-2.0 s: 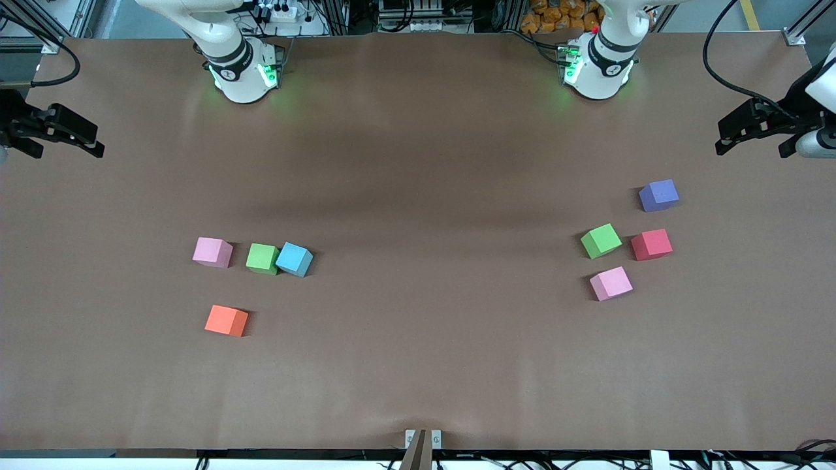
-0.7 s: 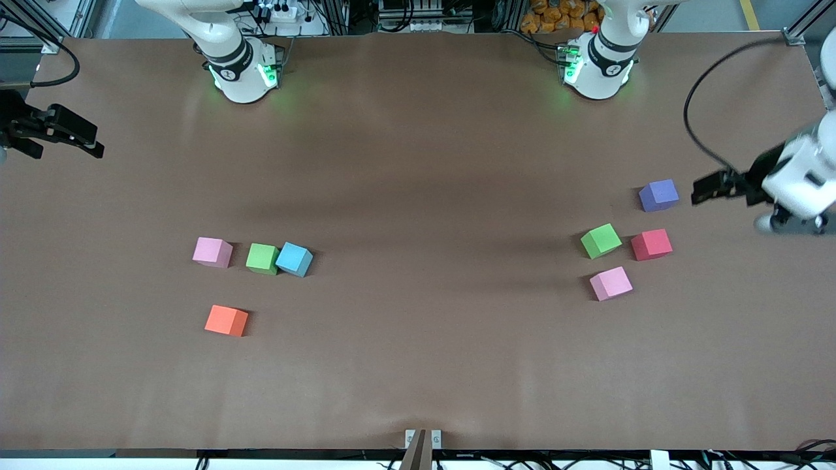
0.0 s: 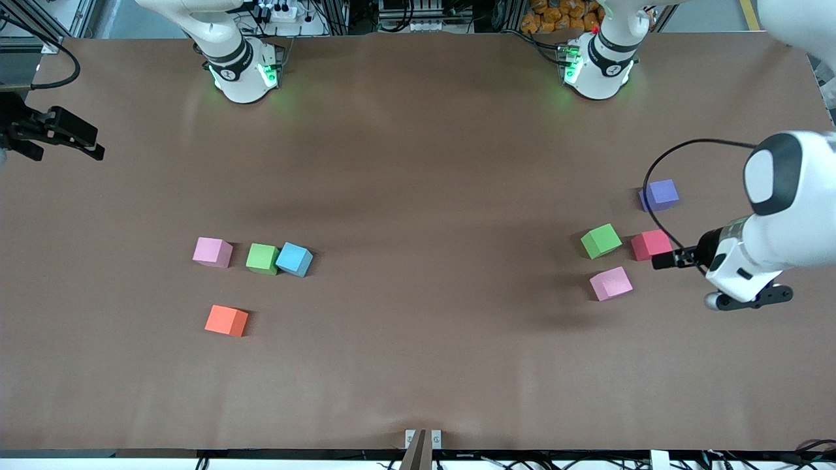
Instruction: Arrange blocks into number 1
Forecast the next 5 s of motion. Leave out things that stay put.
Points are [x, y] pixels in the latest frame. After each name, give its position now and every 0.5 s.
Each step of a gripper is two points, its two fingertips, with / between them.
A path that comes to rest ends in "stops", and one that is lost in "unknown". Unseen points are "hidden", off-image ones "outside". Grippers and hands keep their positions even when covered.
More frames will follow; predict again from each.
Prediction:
green block: [601, 240] [601, 240] [601, 240] [601, 240] [601, 240] [601, 240] [601, 241] [594, 243] hidden hidden [445, 153]
robot's left gripper: [655, 266]/[696, 259] [628, 280]/[665, 268] [590, 270]/[624, 256] [585, 253]/[618, 240] [593, 250]/[624, 236] [589, 247]/[620, 233] [588, 244]/[611, 234] [589, 249]/[610, 241] [540, 228]/[563, 222] [466, 180]/[489, 176] [424, 147]/[445, 146]
robot's right gripper: [45, 156]/[101, 155] [46, 156]/[102, 156] [58, 175]/[112, 174] [101, 196]/[153, 191] [135, 223]/[183, 216] [175, 254]/[219, 247] [197, 267]/[238, 271] [216, 272]/[252, 282] [247, 264]/[280, 280] [216, 286]/[252, 294] [205, 303]/[241, 307]

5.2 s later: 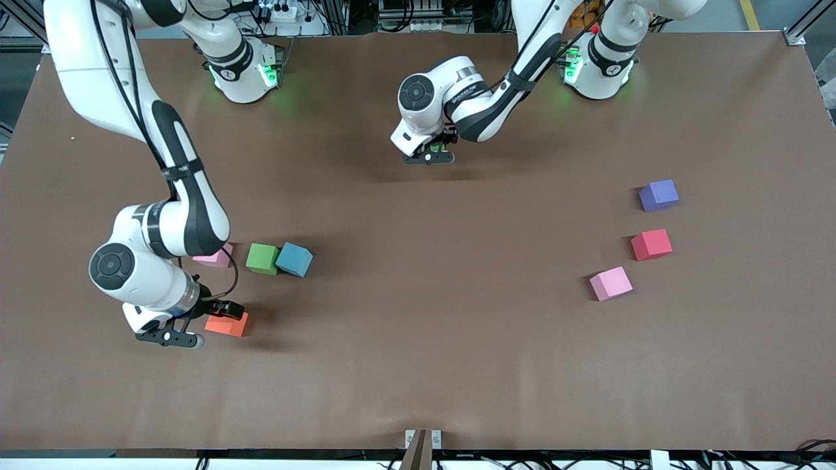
orange block: [226, 321] [226, 321] [226, 321] [226, 321] [226, 321] [238, 312] [252, 302] [266, 292] [340, 254] [408, 213] [423, 180]
robot's left gripper: [421, 144]/[442, 143] [416, 135]/[437, 135] [406, 126]/[436, 124] [414, 163]/[446, 156] [481, 230]/[514, 214] [556, 270]/[587, 252] [617, 279]/[649, 264] [610, 277]/[643, 265] [606, 286]/[640, 274] [604, 292]/[637, 281] [592, 290]/[624, 280]
robot's right gripper: [201, 311]/[237, 316] [195, 320]/[230, 326] [204, 318]/[237, 324] [210, 315]/[242, 323] [208, 316]/[239, 323] [216, 318]/[237, 323] [208, 325]/[231, 330] [248, 288]/[274, 292] [346, 239]/[372, 244] [394, 209]/[418, 209] [413, 176]/[436, 176]

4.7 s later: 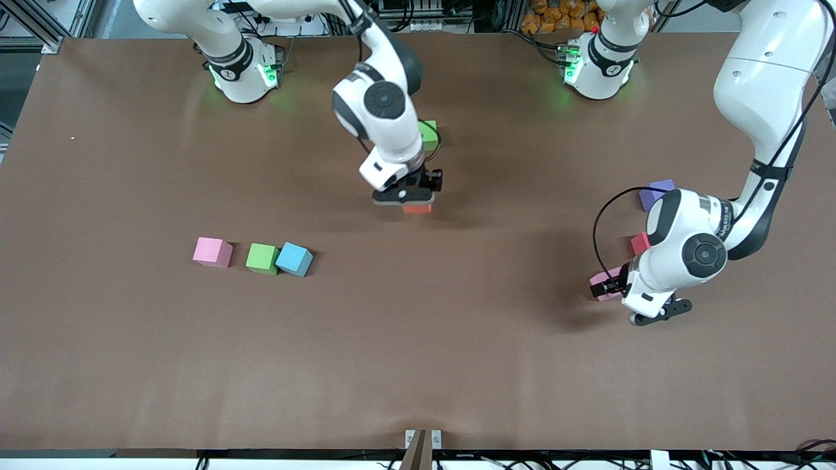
orange block: [417, 200] [426, 172] [428, 164] [429, 158] [429, 154] [427, 155] [427, 155] [427, 155] [427, 155] hidden hidden
pink block: [610, 283] [609, 285] [607, 286] [598, 286] [567, 281] [535, 274] [529, 273] [529, 273] [492, 256] hidden [428, 181]
robot's left gripper: [598, 292]/[631, 281] [590, 290]/[622, 279] [593, 288]/[615, 281] [591, 289]/[613, 282] [553, 283]/[574, 276] [521, 274]/[542, 266] [519, 274]/[540, 265] [520, 274]/[541, 266] [483, 253]/[505, 245] [427, 206]/[449, 202] [413, 182]/[434, 180]
robot's right gripper: [404, 197]/[428, 196] [414, 168]/[437, 168] [417, 158]/[439, 159] [417, 158]/[439, 158] [417, 152]/[438, 152] [416, 151]/[439, 150] [411, 150]/[442, 150] [395, 155]/[430, 157] [306, 194]/[343, 202] [221, 228]/[258, 237] [188, 254]/[224, 261]

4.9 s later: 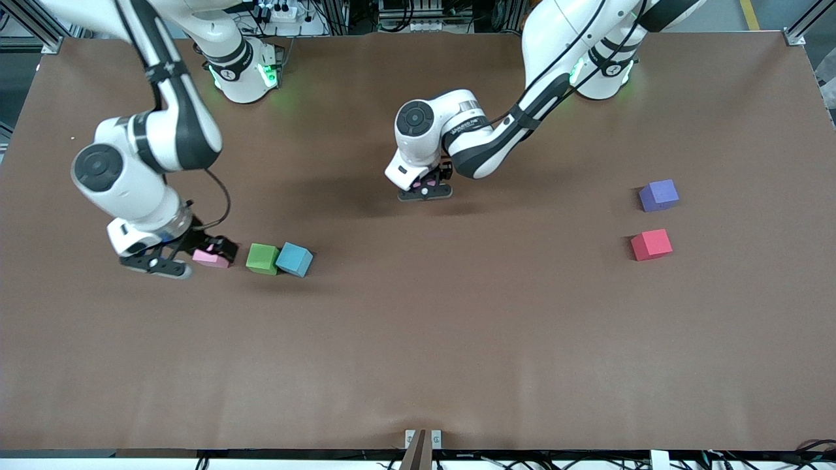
pink block: [213, 252] [213, 252] [213, 252] [213, 252] [213, 252] [212, 252] [213, 252] [257, 242] [302, 231] [372, 214] [416, 204]
robot's left gripper: [413, 184]/[435, 182] [417, 177]/[438, 175] [416, 175]/[437, 174] [413, 171]/[436, 170] [408, 171]/[440, 170] [422, 186]/[457, 178] [500, 234]/[534, 219] [582, 258]/[615, 242] [621, 256]/[654, 244] [637, 253]/[671, 243] [638, 251]/[671, 242]
robot's right gripper: [193, 252]/[230, 259] [167, 265]/[202, 269] [178, 263]/[212, 265] [182, 260]/[216, 261] [193, 257]/[225, 259] [194, 257]/[221, 258] [198, 257]/[219, 259] [191, 261]/[215, 263] [285, 234]/[310, 238] [357, 213]/[382, 217] [409, 209]/[433, 211]

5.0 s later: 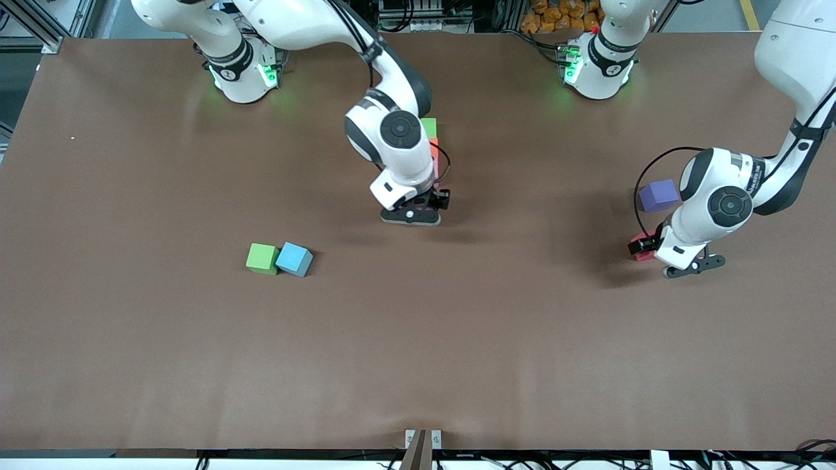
red block: [649, 245] [639, 251] [628, 256] [607, 258] [568, 255] [533, 253] [521, 252] hidden [447, 234] [436, 226] [429, 221]
robot's left gripper: [637, 251]/[670, 242] [637, 251]/[662, 244] [637, 259]/[658, 253] [595, 266]/[617, 259] [548, 260]/[571, 253] [524, 259]/[546, 251] [495, 255]/[517, 247] [455, 249]/[477, 243] [425, 232]/[448, 229] [415, 224]/[437, 222] [412, 222]/[434, 219]
robot's right gripper: [411, 210]/[434, 212] [415, 209]/[438, 210] [415, 199]/[437, 200] [414, 197]/[436, 198] [413, 197]/[436, 198] [408, 197]/[441, 198] [363, 208]/[399, 212] [246, 240]/[285, 244] [171, 219]/[216, 220] [100, 215]/[151, 212] [51, 206]/[106, 204]

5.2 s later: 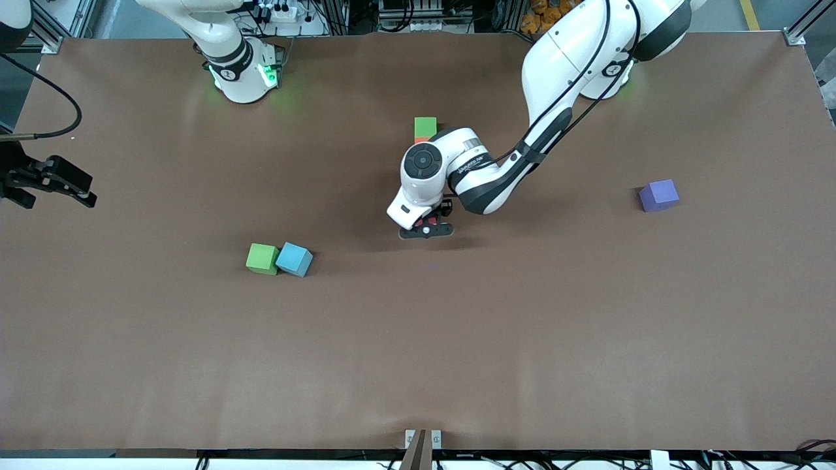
robot's left gripper: [411, 220]/[432, 218] [410, 217]/[431, 216] [410, 217]/[432, 215] [408, 210]/[440, 208] [410, 218]/[444, 213] [455, 247]/[493, 234] [525, 265]/[564, 246] [589, 236]/[634, 223] [666, 196]/[716, 189] [698, 163]/[754, 161] [713, 149]/[773, 152]

